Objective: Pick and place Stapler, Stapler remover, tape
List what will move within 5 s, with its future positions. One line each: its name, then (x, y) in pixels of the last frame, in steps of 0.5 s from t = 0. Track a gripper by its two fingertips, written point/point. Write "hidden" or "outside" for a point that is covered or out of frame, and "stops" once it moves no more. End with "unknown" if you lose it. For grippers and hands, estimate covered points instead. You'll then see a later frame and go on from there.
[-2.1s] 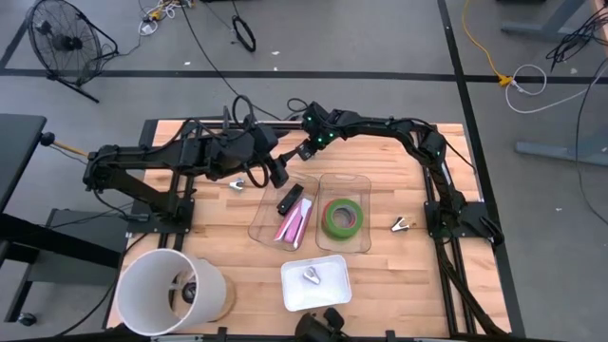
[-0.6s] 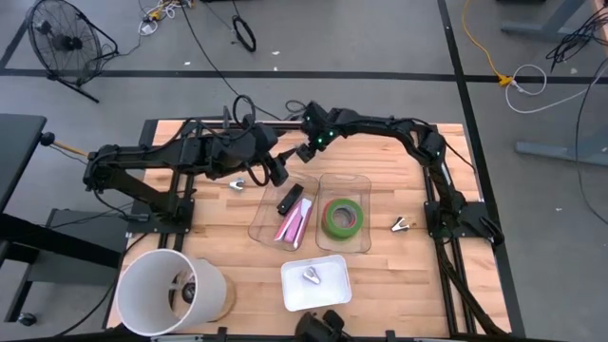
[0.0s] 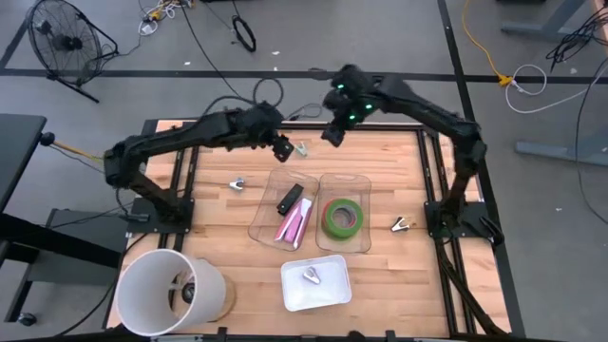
teal staple remover: (301, 149) (301, 149) (301, 149) (301, 149) (302, 149) (303, 150) (304, 150) (307, 166) (303, 219) (305, 263) (313, 281)
robot's left gripper: (277, 129)/(288, 139) (284, 146)/(295, 151) (290, 144)/(301, 146) (294, 145)/(305, 146) (294, 148)/(303, 149) (300, 149)/(301, 149) (299, 143)/(300, 144) (304, 151)/(305, 152) (301, 210)/(301, 211) (301, 260)/(302, 261) (310, 270)/(311, 274)
robot's right gripper: (321, 139)/(327, 131) (345, 136)/(350, 126) (346, 143)/(351, 132) (345, 147)/(349, 135) (345, 147)/(349, 135) (343, 146)/(348, 134) (344, 144)/(348, 132) stops

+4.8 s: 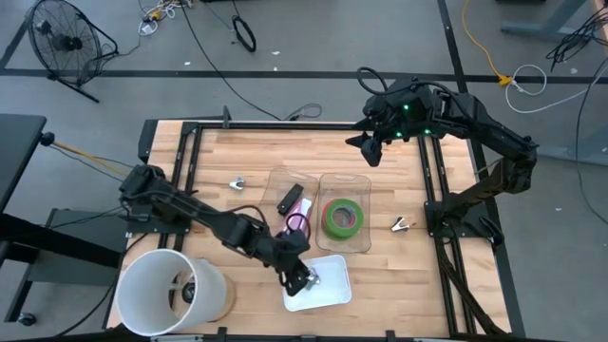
teal staple remover: (312, 278) (314, 284) (315, 288) stops
robot's left gripper: (308, 272)/(308, 273) (309, 267)/(314, 276) (313, 230)/(319, 236) (235, 173)/(241, 178) (219, 168)/(227, 177) (229, 178)/(236, 186) (234, 173)/(241, 181) (237, 176)/(243, 184) (240, 184)/(241, 185) (242, 178)/(242, 179) (258, 176)/(258, 177)

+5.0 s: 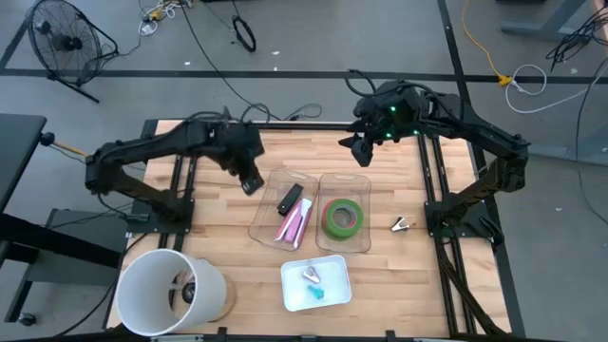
lavender staple remover: (312, 276) hidden hidden hidden hidden hidden (299, 278) stops
robot's left gripper: (258, 176)/(258, 177) (293, 224)/(293, 225) (318, 266)/(318, 267) (323, 264)/(325, 267) (323, 263)/(326, 267) (319, 260)/(323, 266) (320, 252)/(326, 260) (325, 233)/(330, 240) (318, 225)/(320, 233) (317, 224)/(318, 232) (317, 220)/(319, 228)
robot's right gripper: (339, 142)/(344, 131) (344, 147)/(349, 134) (346, 145)/(351, 132) (351, 148)/(356, 136) (351, 149)/(356, 136) (351, 149)/(356, 136) (352, 149)/(356, 136) (378, 173)/(384, 161) (402, 205)/(411, 194) (398, 223)/(407, 215) (400, 228)/(409, 221)

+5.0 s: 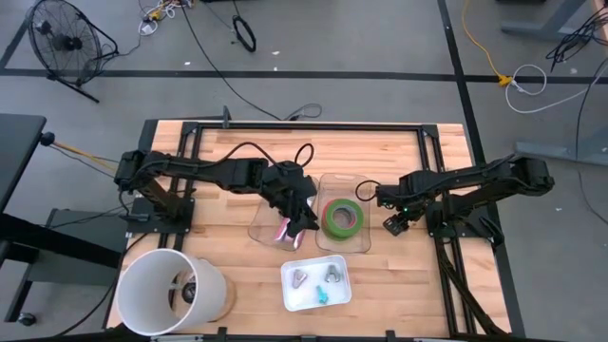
black staple remover: (400, 225) hidden hidden hidden (396, 226) (386, 230) (374, 234) (362, 239) (342, 251) (321, 266) (308, 275)
robot's left gripper: (317, 220)/(319, 228) (317, 217)/(319, 225) (317, 217)/(319, 225) (318, 217)/(319, 224) (318, 216)/(320, 223) (319, 215)/(321, 223) (319, 211)/(321, 219) (320, 195)/(323, 202) stops
robot's right gripper: (400, 228)/(409, 221) (394, 230)/(402, 223) (393, 232)/(401, 225) (398, 233)/(402, 229) (396, 227)/(397, 227) (391, 208)/(391, 208) (376, 206)/(377, 205) (356, 230)/(356, 230) (332, 257)/(332, 256) (315, 274)/(315, 273) (314, 276)/(315, 275)

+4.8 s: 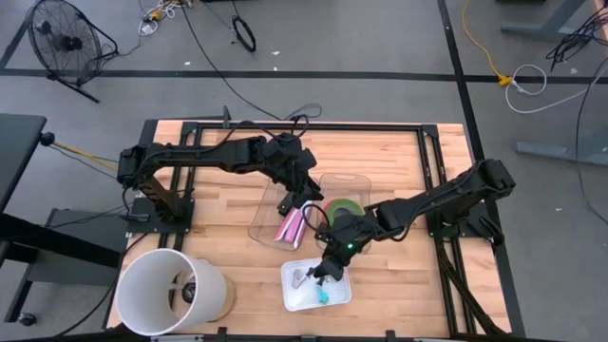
teal staple remover: (322, 295) (327, 294) (332, 292) stops
robot's left gripper: (320, 191)/(323, 197) (320, 190)/(323, 197) (320, 190)/(323, 197) (320, 186)/(322, 194) (302, 141)/(303, 151) (299, 135)/(301, 145) (299, 133)/(300, 143) (284, 127)/(285, 137) (262, 146)/(258, 159) (255, 146)/(251, 159) (255, 146)/(251, 159)
robot's right gripper: (315, 276)/(315, 276) (314, 277)/(315, 274) (313, 277)/(315, 271) (303, 250)/(304, 244) (308, 179)/(307, 174) (333, 118)/(335, 112) (332, 116)/(334, 109) (349, 110)/(351, 103) (378, 137)/(378, 130) (372, 171)/(373, 165) (377, 185)/(378, 179)

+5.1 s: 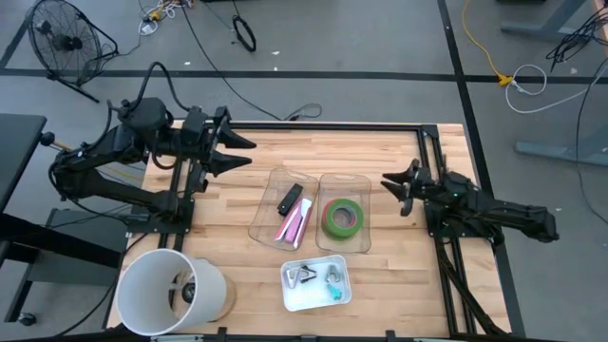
robot's left gripper: (255, 146)/(251, 159) (256, 146)/(252, 159) (255, 146)/(251, 159) (213, 143)/(206, 157) (177, 136)/(169, 151) (164, 137)/(154, 151) (181, 174)/(172, 188) (223, 205)/(217, 216) (223, 230)/(216, 240) (214, 231)/(206, 241) (232, 184)/(232, 196)
robot's right gripper: (380, 182)/(381, 176) (386, 200)/(384, 193) (385, 201)/(384, 194) (383, 204)/(382, 196) stops

